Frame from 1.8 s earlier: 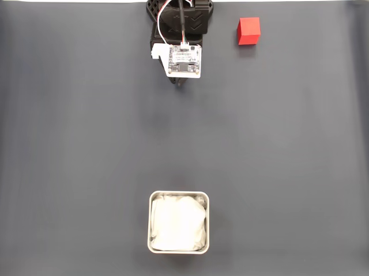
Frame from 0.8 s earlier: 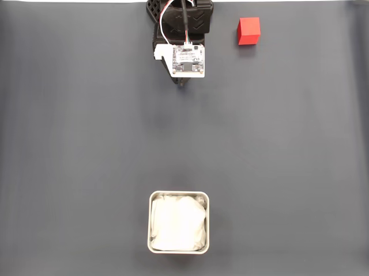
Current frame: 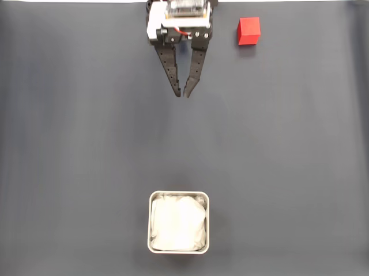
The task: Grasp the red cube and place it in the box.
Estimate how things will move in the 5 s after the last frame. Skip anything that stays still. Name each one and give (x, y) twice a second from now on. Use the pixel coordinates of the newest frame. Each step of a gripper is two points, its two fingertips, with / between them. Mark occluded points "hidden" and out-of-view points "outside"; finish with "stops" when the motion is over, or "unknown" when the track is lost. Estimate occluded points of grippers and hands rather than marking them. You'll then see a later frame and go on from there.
black robot gripper: (179, 97)/(186, 97) (179, 97)/(187, 97) (180, 97)/(188, 98) (210, 94)/(219, 94) (231, 86)/(240, 83) (252, 72)/(260, 68) (265, 56)/(273, 49) (270, 43)/(279, 27) (272, 30)/(283, 7) (265, 18)/(274, 0) (259, 19)/(266, 0)

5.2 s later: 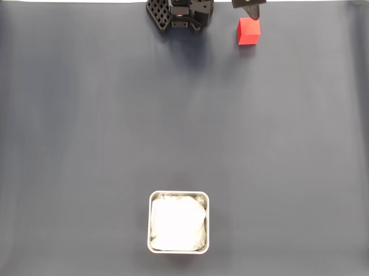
red cube: (248, 31) (248, 31) (248, 31) (248, 31) (248, 31) (248, 31) (248, 32) (250, 38) (250, 38) (262, 39) (277, 46)
black robot gripper: (256, 20)/(263, 0) (253, 28)/(259, 0) (251, 34)/(257, 3) (249, 40)/(254, 7) (248, 45)/(253, 11) (249, 46)/(253, 17) (250, 47)/(254, 25) (253, 48)/(254, 30) (253, 48)/(254, 30) (265, 49)/(268, 30) (277, 57)/(285, 39)

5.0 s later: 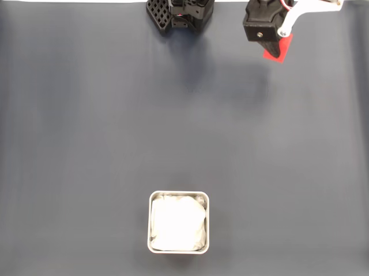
red cube: (277, 46) (283, 69) (281, 104) (268, 136) (242, 160) (222, 178) (204, 197) (186, 215) (182, 222) (182, 227) (182, 233)
black robot gripper: (277, 57)/(285, 39) (280, 81)/(293, 63) (274, 115)/(293, 99) (257, 147)/(282, 134) (229, 168)/(258, 162) (208, 184)/(237, 182) (190, 201)/(219, 201) (171, 217)/(200, 219) (168, 224)/(197, 228) (167, 229)/(198, 234) (166, 235)/(197, 240)

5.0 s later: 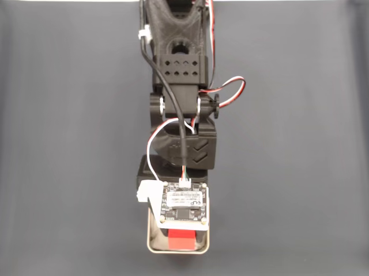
red cube: (182, 233) (182, 228) (180, 226) (179, 223) (177, 219) stops
black robot gripper: (166, 235)/(197, 240) (166, 231)/(198, 237) (164, 230)/(197, 235) (163, 229)/(213, 229) (162, 228)/(234, 222) (159, 228)/(235, 223) (159, 228)/(232, 223) (166, 182)/(188, 181) (172, 128)/(179, 128) (174, 97)/(180, 98) (175, 83)/(180, 85)

